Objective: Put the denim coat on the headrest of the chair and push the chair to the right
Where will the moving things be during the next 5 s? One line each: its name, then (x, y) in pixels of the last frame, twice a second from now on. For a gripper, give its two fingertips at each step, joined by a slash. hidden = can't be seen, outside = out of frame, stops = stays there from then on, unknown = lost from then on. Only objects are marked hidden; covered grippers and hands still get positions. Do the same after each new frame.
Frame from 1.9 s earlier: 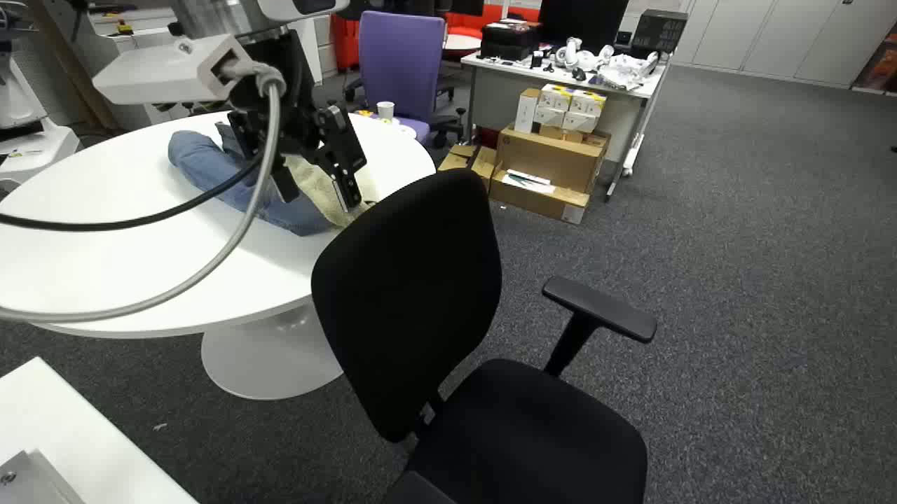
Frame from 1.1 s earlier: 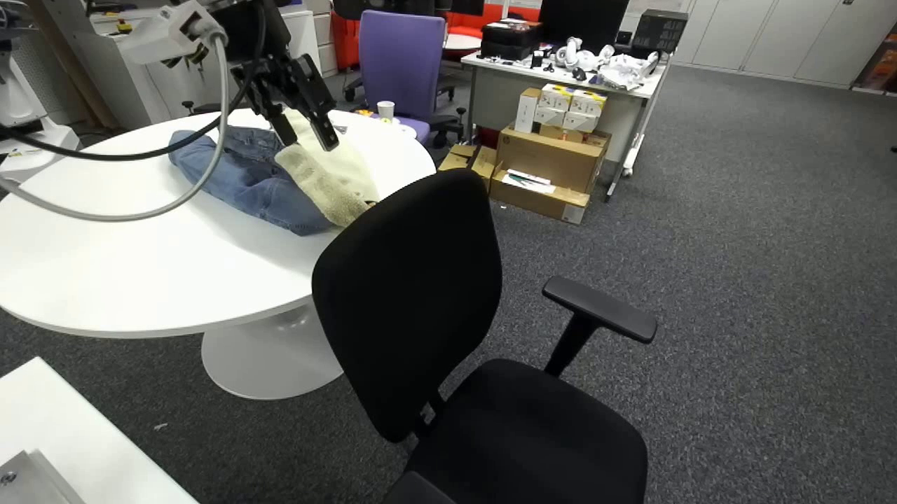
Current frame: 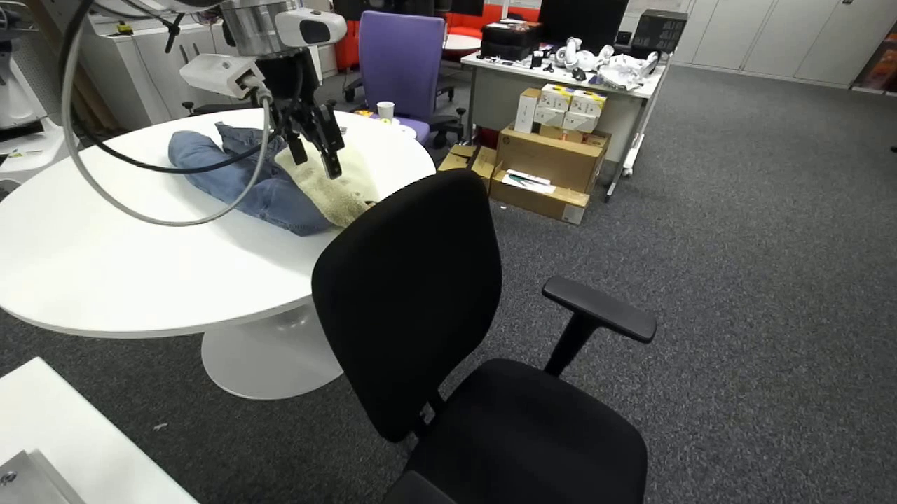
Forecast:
gripper: (338, 176)/(306, 164) (347, 164)/(315, 145) (353, 177)/(337, 154) (333, 182)/(322, 159) (334, 185)/(326, 162) (350, 204)/(353, 182) (373, 206)/(381, 185) (379, 210)/(389, 191) (378, 216)/(387, 201) (374, 210)/(380, 201) (367, 214)/(379, 197)

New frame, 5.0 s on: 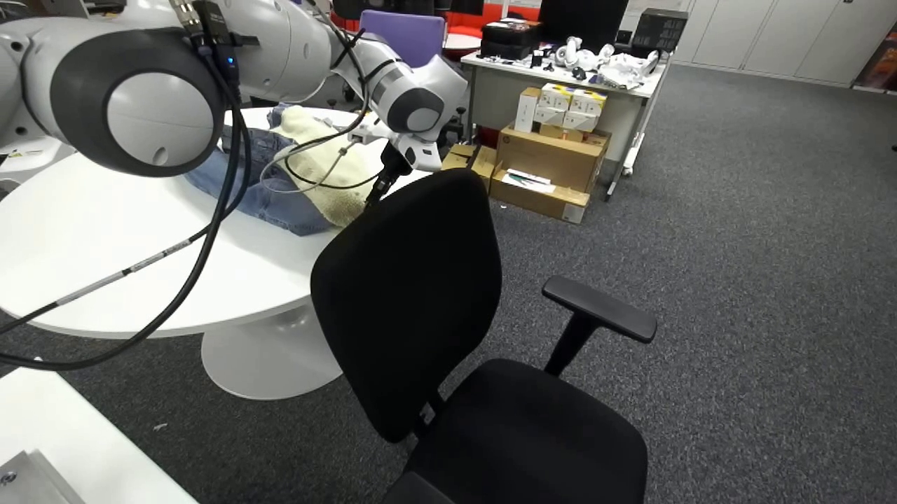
blue denim coat with fleece lining: (278, 171) (278, 171) (279, 171) (280, 170) (280, 168) (280, 170) (278, 172) (273, 181) (267, 188) (260, 176) (257, 153)
gripper: (367, 214)/(379, 197) (367, 217)/(375, 206) (372, 209)/(373, 207) (370, 206)/(371, 204) (373, 190)/(373, 188) (376, 177)/(375, 175) (357, 166)/(356, 164) (323, 154)/(321, 152) (274, 129)/(272, 126) (255, 89)/(253, 86) (244, 41)/(242, 38)

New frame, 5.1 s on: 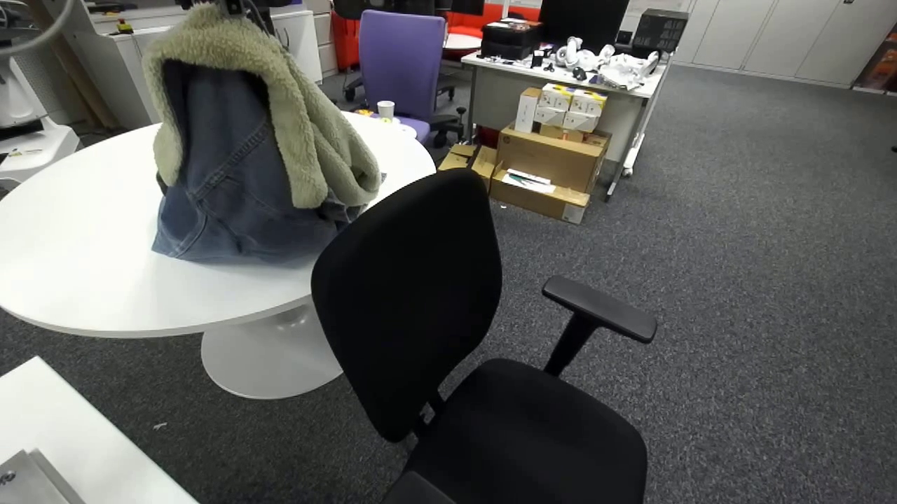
blue denim coat with fleece lining: (256, 147) (266, 148) (279, 143) (292, 138) (308, 134) (328, 127) (348, 119) (373, 125) (427, 151) (418, 221) (401, 245)
gripper: (239, 16)/(237, 13) outside outside outside outside outside outside outside outside (578, 181)/(580, 178) (534, 264)/(535, 261)

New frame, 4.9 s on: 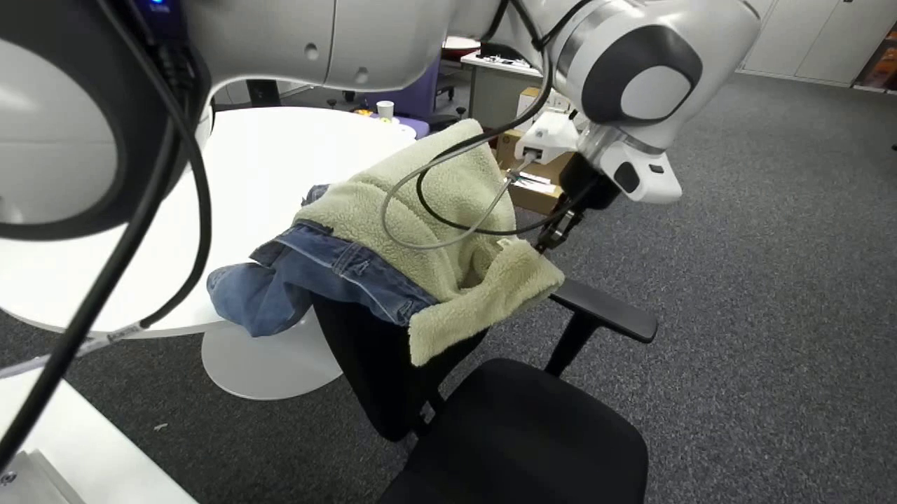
gripper: (534, 259)/(535, 256) (547, 264)/(551, 251) (552, 194)/(556, 168) (507, 135)/(497, 110) (457, 133)/(434, 110) (434, 165)/(399, 142) (446, 152)/(396, 144) (423, 154)/(382, 141) (422, 169)/(386, 150) (409, 178)/(372, 159) (412, 172)/(371, 155)

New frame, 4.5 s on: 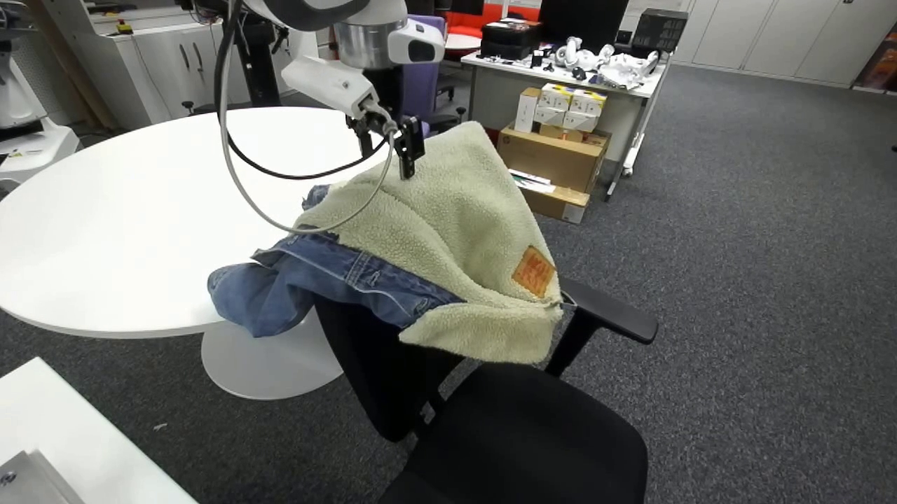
blue denim coat with fleece lining: (409, 246) (409, 246) (409, 246) (410, 246) (411, 245) (411, 245) (416, 247) (422, 251) (428, 255) (433, 259) (441, 265)
black office chair: (469, 350) (469, 350) (470, 350) (471, 351) (472, 351) (473, 352) (476, 353) (481, 354) (487, 356) (491, 359) (498, 363)
gripper: (408, 178)/(371, 158) (412, 173)/(371, 156) (403, 198)/(362, 178) (374, 202)/(337, 186) (382, 198)/(346, 183) (389, 221)/(356, 206) (389, 220)/(368, 209) (394, 223)/(379, 212) (392, 224)/(382, 213) (393, 225)/(384, 212) (398, 230)/(390, 217)

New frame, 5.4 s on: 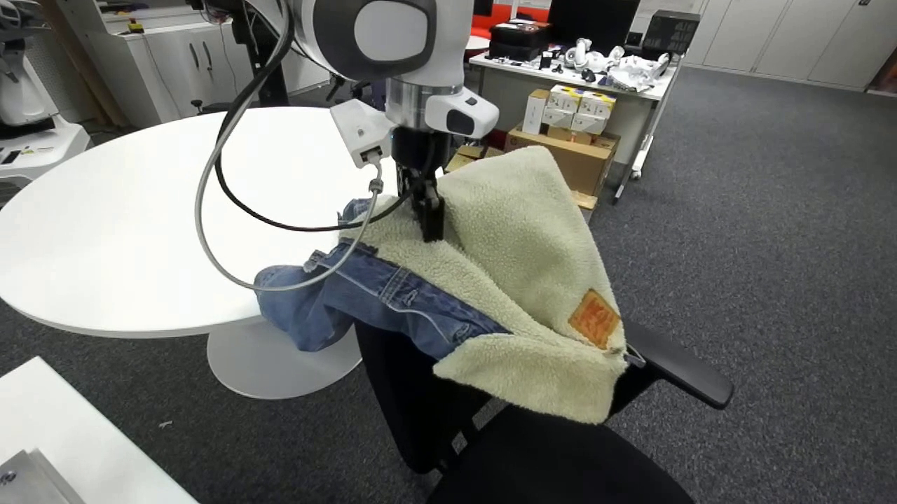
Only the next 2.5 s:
blue denim coat with fleece lining: (467, 287) (553, 338) (603, 334) (649, 326) (686, 324) (705, 328)
black office chair: (520, 377) (569, 403) (591, 405) (611, 406) (630, 408) (646, 409)
gripper: (420, 245)/(412, 231) (481, 283)/(472, 267) (463, 208)/(456, 192) (399, 163)/(392, 148) (399, 177)/(386, 167) (384, 174)/(367, 166)

